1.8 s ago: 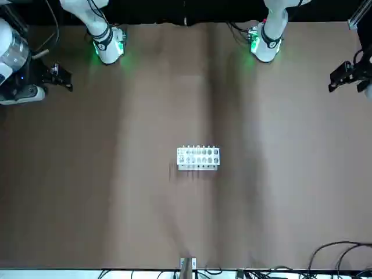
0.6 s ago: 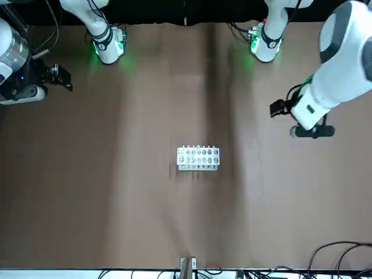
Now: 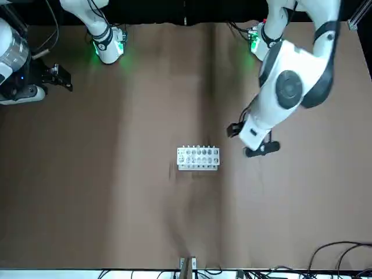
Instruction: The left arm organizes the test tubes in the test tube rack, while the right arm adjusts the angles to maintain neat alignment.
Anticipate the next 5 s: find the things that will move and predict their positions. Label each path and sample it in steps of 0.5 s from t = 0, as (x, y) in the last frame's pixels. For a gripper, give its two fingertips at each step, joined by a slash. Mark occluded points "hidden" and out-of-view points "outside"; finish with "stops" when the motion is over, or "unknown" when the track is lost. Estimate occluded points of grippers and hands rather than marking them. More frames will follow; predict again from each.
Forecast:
right gripper: (230, 138)/(228, 134) (215, 143)/(213, 139) (201, 148)/(199, 144) (195, 150)/(193, 147) (194, 152)/(192, 149) stops

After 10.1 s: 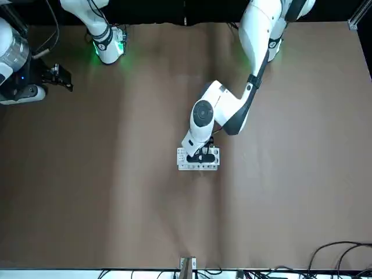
right gripper: (194, 154)/(192, 152) (194, 154)/(192, 152) (194, 153)/(192, 152) (193, 153)/(192, 152) (193, 153)/(192, 152) (193, 153)/(192, 151) (193, 151)/(192, 150) (193, 150)/(192, 149) (193, 148)/(192, 147) (193, 145)/(192, 144) (193, 142)/(192, 141)

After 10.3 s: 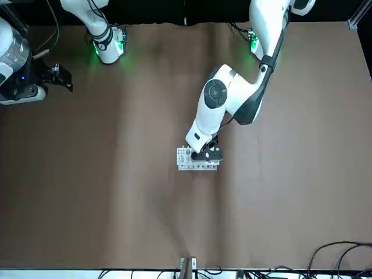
left gripper: (71, 91)/(73, 87) (71, 91)/(73, 87) (71, 91)/(73, 87) (71, 91)/(73, 87) (71, 91)/(73, 87) (71, 91)/(73, 87) (71, 91)/(73, 87) (79, 89)/(80, 85) (112, 86)/(113, 80) (149, 89)/(150, 83) (186, 94)/(188, 88)
right gripper: (195, 149)/(194, 148) (196, 150)/(194, 149) (196, 151)/(195, 150) (196, 153)/(195, 151) (196, 154)/(195, 153) (197, 155)/(195, 153) (197, 156)/(195, 153) (223, 151)/(222, 146) (284, 137)/(282, 130) (320, 126)/(319, 120) (331, 105)/(330, 99)

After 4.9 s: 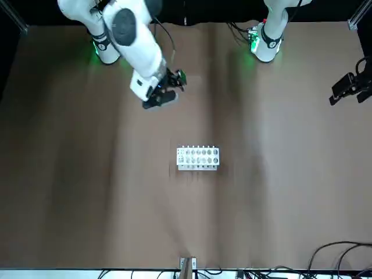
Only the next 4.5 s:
left gripper: (183, 91)/(185, 85) (203, 112)/(207, 108) (210, 131)/(215, 127) (206, 142)/(214, 141) (206, 148)/(212, 149) (205, 154)/(211, 156) (203, 156)/(209, 159) (202, 157)/(208, 159) (201, 159)/(205, 161) (199, 160)/(204, 162)
right gripper: (331, 105)/(330, 99) (330, 104)/(329, 98) (329, 103)/(327, 98) (326, 103)/(325, 98) (325, 104)/(323, 98) (322, 105)/(320, 100) (320, 106)/(319, 100) (320, 107)/(319, 101) (315, 107)/(314, 101) (311, 109)/(310, 103)

